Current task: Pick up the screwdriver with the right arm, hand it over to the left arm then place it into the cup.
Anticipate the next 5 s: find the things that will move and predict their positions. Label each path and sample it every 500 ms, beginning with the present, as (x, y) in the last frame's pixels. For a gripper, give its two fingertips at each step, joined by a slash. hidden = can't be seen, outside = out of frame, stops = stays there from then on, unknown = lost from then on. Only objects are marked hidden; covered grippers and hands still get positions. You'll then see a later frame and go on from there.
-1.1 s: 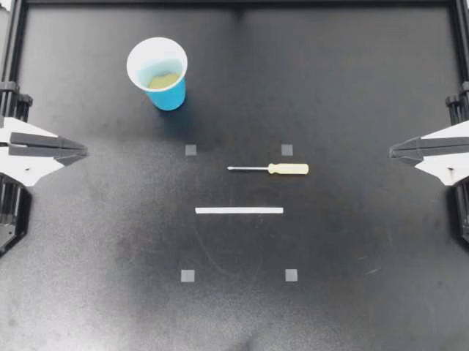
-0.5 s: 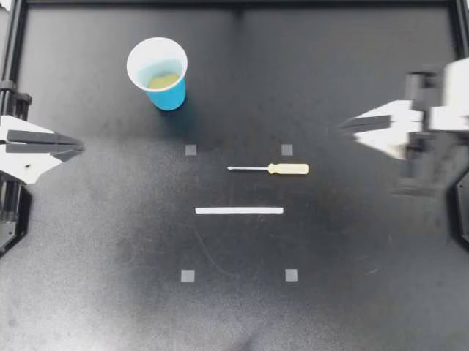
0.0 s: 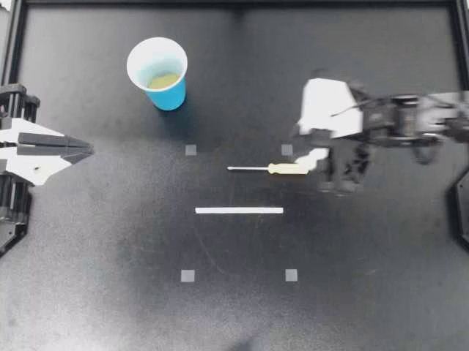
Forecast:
yellow-handled screwdriver: (270, 169) (270, 169) (270, 169) (269, 170) (258, 164) (243, 159) (217, 163) (207, 163) (207, 163) (203, 162) (180, 124)
robot's left gripper: (85, 150)/(84, 152) (85, 150)/(85, 153) (85, 150)/(85, 153) (85, 151)/(85, 153) (101, 148)/(101, 151) (140, 123)/(143, 172) (171, 121)/(173, 170) (196, 131)/(195, 179) (196, 154)/(196, 156) (196, 154)/(196, 157) (172, 116)/(173, 119)
robot's right gripper: (293, 163)/(295, 126) (278, 178)/(279, 140) (275, 180)/(277, 147) (277, 173)/(278, 159) (277, 167)/(278, 161) (247, 166)/(248, 160) (229, 170)/(229, 163) (218, 170)/(219, 162) (218, 169)/(218, 161) (216, 181)/(220, 142) (235, 177)/(239, 127)

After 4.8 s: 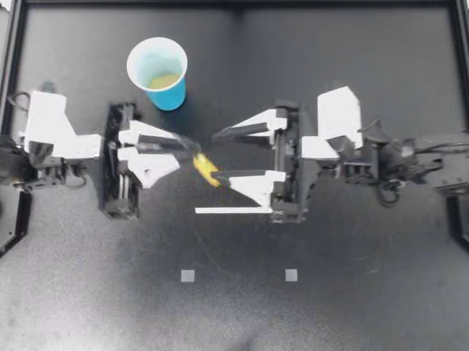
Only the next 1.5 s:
yellow-handled screwdriver: (199, 160) (152, 69) (142, 53) (156, 64)
robot's left gripper: (190, 151)/(190, 153) (138, 58)/(139, 61) (134, 41)/(135, 43) (141, 36)/(153, 51)
robot's right gripper: (220, 181)/(224, 132) (256, 173)/(259, 121) (263, 173)/(266, 121) (264, 173)/(267, 122)

